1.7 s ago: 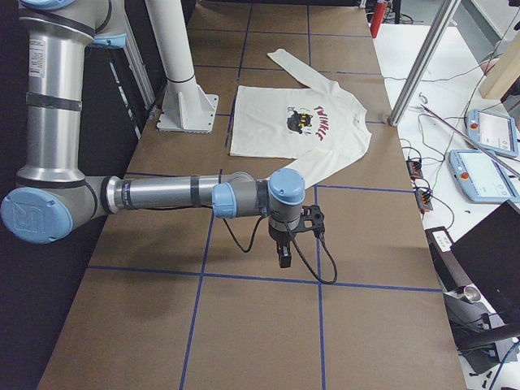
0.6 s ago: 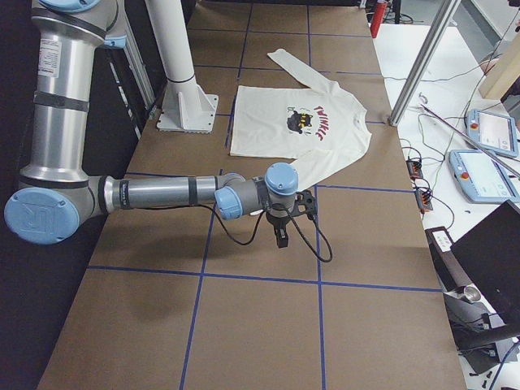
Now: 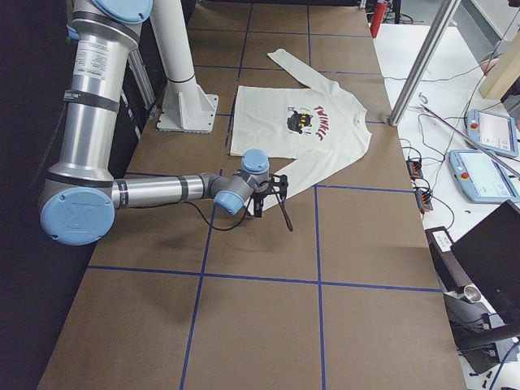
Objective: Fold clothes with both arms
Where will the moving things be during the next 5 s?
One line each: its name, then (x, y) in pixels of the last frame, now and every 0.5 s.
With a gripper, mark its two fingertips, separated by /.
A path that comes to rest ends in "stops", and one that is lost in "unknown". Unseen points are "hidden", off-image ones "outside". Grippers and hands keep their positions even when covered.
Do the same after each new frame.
robot's left gripper: outside outside outside outside outside outside outside outside (293, 5)/(291, 9) (292, 27)/(293, 33) (283, 43)/(283, 49)
robot's right gripper: (261, 194)/(260, 214) (254, 196)/(250, 212) (253, 202)/(249, 216) (253, 210)/(251, 217) (257, 199)/(257, 199) (288, 133)/(288, 133) (303, 80)/(303, 81) (306, 67)/(305, 69) (313, 77)/(306, 91) (318, 109)/(310, 127) (314, 132)/(307, 151)

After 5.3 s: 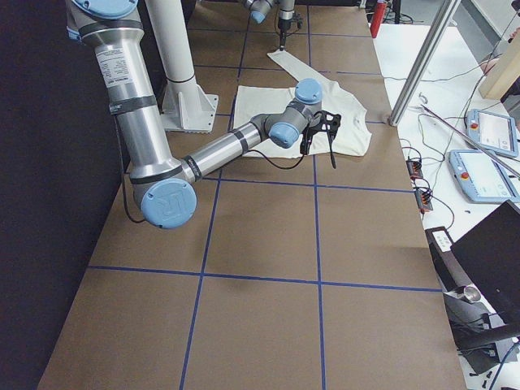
robot's left gripper: (281, 47)/(281, 51) (281, 49)/(281, 50) (281, 49)/(281, 50) (281, 46)/(281, 51) (280, 48)/(280, 52) (280, 51)/(280, 52) (283, 62)/(283, 62) (292, 97)/(292, 97) (306, 122)/(306, 122) (310, 135)/(310, 135) (310, 109)/(313, 113)
robot's right gripper: (313, 132)/(307, 152) (312, 130)/(306, 150) (311, 128)/(305, 148) (309, 129)/(303, 149) (308, 129)/(301, 149) (307, 129)/(300, 149) (307, 131)/(300, 152) (308, 146)/(301, 168) (307, 157)/(302, 179) (306, 158)/(300, 180) (299, 152)/(293, 173)

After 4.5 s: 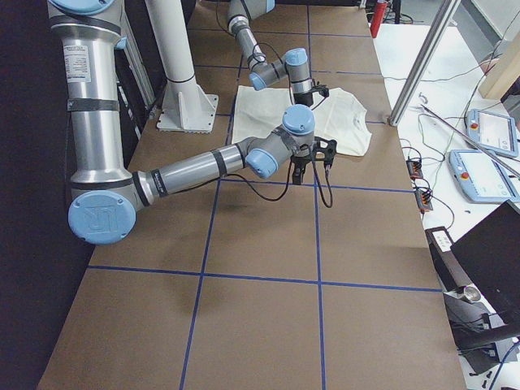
robot's left gripper: (310, 135)/(310, 135) (310, 109)/(313, 114) (297, 65)/(295, 70) (295, 60)/(293, 65) (295, 60)/(293, 66) (295, 61)/(293, 67) (295, 61)/(293, 67) (284, 65)/(284, 72) (249, 75)/(250, 83) (240, 80)/(241, 88) (241, 82)/(242, 90)
robot's right gripper: (306, 158)/(300, 180) (299, 152)/(293, 173) (265, 138)/(256, 154) (238, 141)/(228, 153) (233, 144)/(224, 154) (236, 147)/(228, 156) (235, 153)/(234, 153) (235, 144)/(234, 145) stops

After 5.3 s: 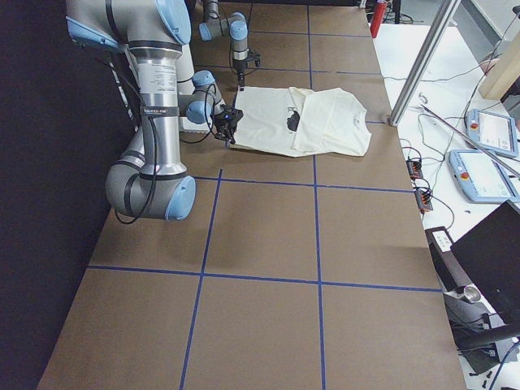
cream long-sleeved shirt: (300, 121) (297, 120) (295, 119) (293, 119) (300, 120) (308, 122) (314, 124) stops
robot's left gripper: (241, 84)/(242, 91) (241, 88)/(241, 88) (238, 79)/(238, 79) (241, 69)/(241, 69) (284, 73)/(284, 73) (316, 77)/(316, 77) (329, 85)/(329, 85) (332, 87)/(333, 87) (326, 75)/(327, 75) (321, 70)/(324, 71) (322, 70)/(324, 71)
robot's right gripper: (234, 143)/(234, 143) (234, 143)/(233, 143) (226, 137)/(226, 137) (227, 126)/(227, 126) (275, 124)/(275, 125) (317, 141)/(317, 141) (334, 151)/(334, 151) (340, 152)/(340, 152) (334, 141)/(331, 150) (306, 147)/(298, 158) (291, 149)/(282, 159)

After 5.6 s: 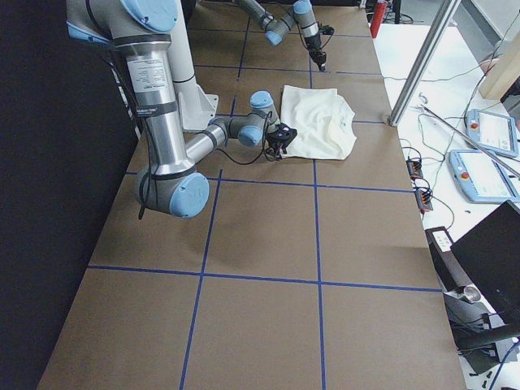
cream long-sleeved shirt: (315, 124) (292, 131) (268, 139) (254, 143) (252, 144) (252, 144) (258, 141) (273, 135) (289, 129) stops
robot's left gripper: (322, 71)/(324, 71) (322, 71)/(323, 72) (316, 75)/(318, 75) (297, 83)/(298, 83) (271, 97)/(274, 98) (266, 99)/(271, 102) (265, 102)/(268, 104) (285, 94)/(285, 94) (325, 96)/(325, 97) (335, 95)/(336, 96) (320, 84)/(324, 86)
robot's right gripper: (286, 151)/(279, 159) (276, 149)/(276, 149) (223, 132)/(223, 132) (212, 126)/(208, 131) (254, 125)/(241, 140) (261, 132)/(247, 147) (263, 134)/(249, 149) (267, 130)/(253, 145) (270, 117)/(258, 133) (265, 113)/(254, 129) (252, 125)/(241, 139)

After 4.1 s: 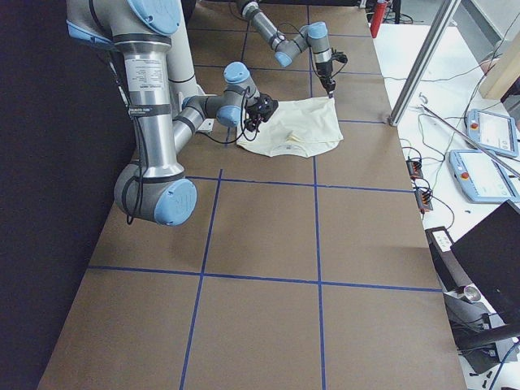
robot's left gripper: (329, 98)/(330, 98) (331, 93)/(334, 94) (320, 84)/(324, 86) (319, 84)/(323, 86) (318, 84)/(323, 86) (317, 83)/(322, 85) (282, 85)/(286, 87) (244, 95)/(249, 98) (237, 98)/(242, 102) (238, 100)/(242, 104) (241, 102)/(241, 102)
robot's right gripper: (271, 115)/(259, 131) (263, 114)/(252, 130) (251, 126)/(240, 140) (248, 134)/(239, 146) (247, 135)/(244, 140) (248, 132)/(247, 133) (245, 127)/(245, 127) stops

